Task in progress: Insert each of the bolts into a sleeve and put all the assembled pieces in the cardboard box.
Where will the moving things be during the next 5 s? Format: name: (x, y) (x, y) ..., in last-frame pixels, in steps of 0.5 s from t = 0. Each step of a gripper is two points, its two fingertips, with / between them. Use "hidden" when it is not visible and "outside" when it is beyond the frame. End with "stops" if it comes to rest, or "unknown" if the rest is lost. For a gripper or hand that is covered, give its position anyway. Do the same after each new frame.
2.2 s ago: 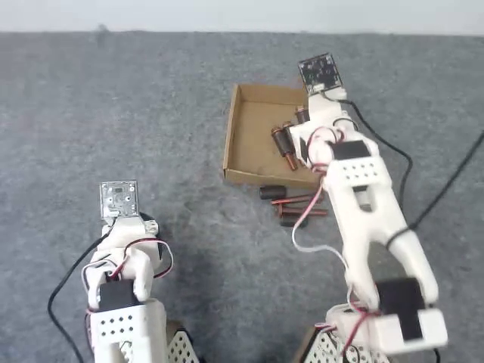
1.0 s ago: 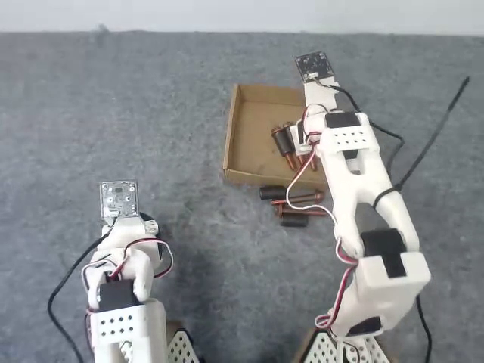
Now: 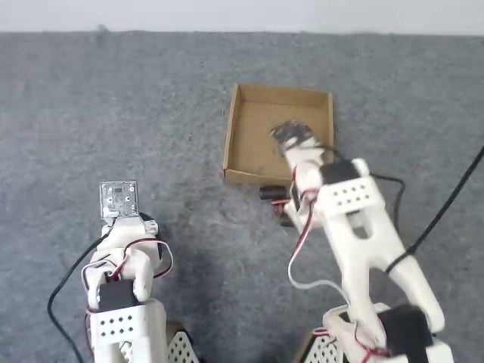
black sleeve: (293, 221) (293, 221) hidden (293, 221) (293, 221) hidden hidden hidden (349, 229) (365, 229) (380, 228)
left gripper: (136, 213)/(141, 213) (136, 213)/(141, 213) (137, 213)/(142, 213) (137, 213)/(142, 213) (137, 213)/(142, 213) (137, 213)/(142, 213) (138, 214)/(143, 213) (138, 214)/(143, 213) (143, 208)/(148, 207) (155, 193)/(160, 193) (166, 178)/(172, 178)
right gripper: (293, 199)/(312, 188) (291, 225)/(306, 209) (287, 225)/(301, 209) (291, 226)/(304, 211) (291, 227)/(299, 213) (296, 225)/(304, 214) (312, 225)/(322, 218) (328, 225)/(340, 222) (343, 224)/(357, 224) (359, 224)/(372, 225) (374, 223)/(388, 226)

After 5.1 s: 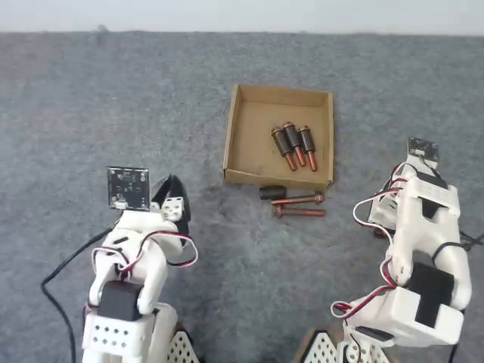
left gripper: (169, 175)/(174, 175) (213, 168)/(219, 167) (266, 175)/(276, 175) (284, 195)/(303, 195) (294, 204)/(315, 205) (298, 207)/(318, 209) (295, 209)/(314, 213) (284, 213)/(302, 219) (271, 208)/(290, 207) (265, 207)/(284, 203) (267, 212)/(285, 208)

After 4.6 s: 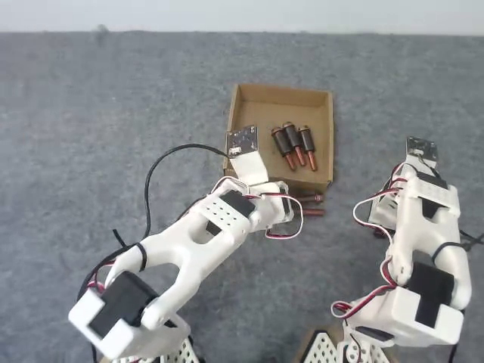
copper bolt: (299, 212) (299, 212) (286, 211) (277, 222) (267, 239) (267, 239) (269, 239) (267, 238) (264, 237) (261, 237) (219, 229)
left gripper: (264, 207)/(283, 203) (268, 213)/(286, 209) (268, 213)/(277, 212) (263, 214)/(274, 217) (253, 215)/(273, 220) (250, 214)/(273, 215) (256, 215)/(278, 214) (258, 222)/(277, 221) (259, 222)/(268, 222) (259, 221)/(268, 222) (214, 214)/(223, 213)

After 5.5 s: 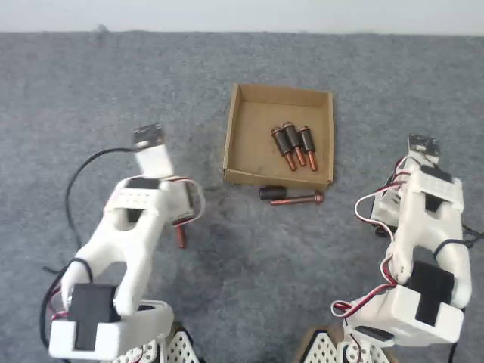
black sleeve: (384, 227) hidden hidden (299, 108) (292, 123) (278, 147) (265, 172) (250, 191) (234, 208) stops
copper bolt: (176, 221) (164, 219) (157, 218) (157, 218) (157, 218) (157, 218) (157, 218) (158, 210) (160, 201) (173, 186) (186, 171)
left gripper: (170, 206)/(179, 205) (157, 205)/(166, 203) (149, 204)/(158, 202) (149, 204)/(158, 202) (149, 204)/(158, 202) (149, 204)/(158, 202) (149, 204)/(158, 202) (151, 196)/(160, 194) (153, 187)/(162, 185) (166, 173)/(175, 172) (179, 160)/(189, 160)
right gripper: (379, 221)/(392, 224) (361, 176)/(375, 178) (338, 141)/(352, 141) (305, 119)/(319, 116) (284, 125)/(298, 121) (271, 150)/(285, 144) (258, 176)/(272, 167) (242, 194)/(256, 185) (227, 211)/(240, 201) stops

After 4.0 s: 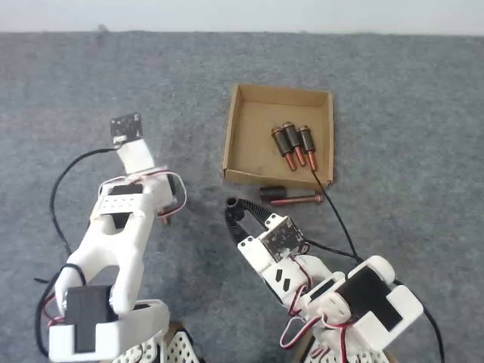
black sleeve: (234, 208) (234, 208) (234, 208) (234, 208) (229, 213) (226, 216) (225, 216) (226, 215) (227, 214) (227, 213) (230, 208)
copper bolt: (160, 201) (173, 186) (186, 171) (199, 157) (203, 165) (205, 171) (208, 175) (211, 175) (211, 175) (211, 175) (215, 180)
left gripper: (153, 187)/(162, 185) (166, 173)/(175, 172) (179, 160)/(189, 160) (192, 147)/(203, 147) (195, 154)/(206, 154) (197, 161)/(208, 160) (200, 165)/(211, 164) (203, 166)/(214, 165) (203, 166)/(214, 165) (203, 166)/(214, 165) (207, 170)/(219, 169)
right gripper: (227, 211)/(240, 201) (227, 211)/(240, 201) (227, 211)/(240, 201) (227, 211)/(240, 201) (222, 216)/(235, 206) (219, 219)/(231, 209) (219, 219)/(231, 209) (219, 219)/(231, 208) (220, 217)/(231, 207) (220, 216)/(231, 206) (223, 212)/(234, 201)

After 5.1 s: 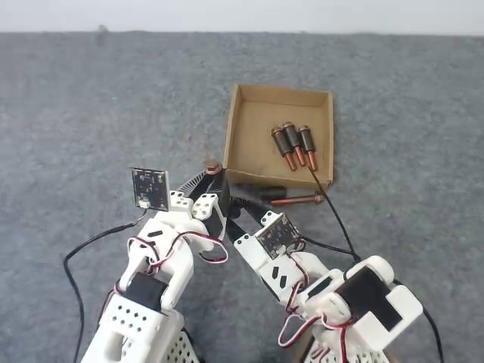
black sleeve: (231, 207) (231, 207) (231, 207) (231, 207) (233, 207) (233, 207) (237, 205) (247, 198) (271, 178) (293, 149) (291, 132)
copper bolt: (216, 181) (223, 191) (230, 200) (231, 202) (234, 206) (236, 207) (239, 205) (248, 198) (273, 180) (294, 152) (293, 135)
left gripper: (208, 171)/(220, 170) (214, 181)/(226, 181) (221, 191)/(232, 193) (222, 192)/(250, 197) (216, 189)/(244, 194) (209, 188)/(238, 190) (189, 185)/(218, 184) (161, 190)/(178, 188) (158, 201)/(163, 201) (158, 205)/(164, 204) (159, 206)/(164, 206)
right gripper: (224, 211)/(235, 200) (224, 211)/(236, 200) (224, 211)/(236, 200) (225, 210)/(237, 199) (226, 209)/(239, 198) (227, 209)/(239, 198) (230, 206)/(242, 196) (239, 197)/(253, 189) (263, 175)/(280, 170) (283, 145)/(302, 142) (283, 132)/(300, 127)

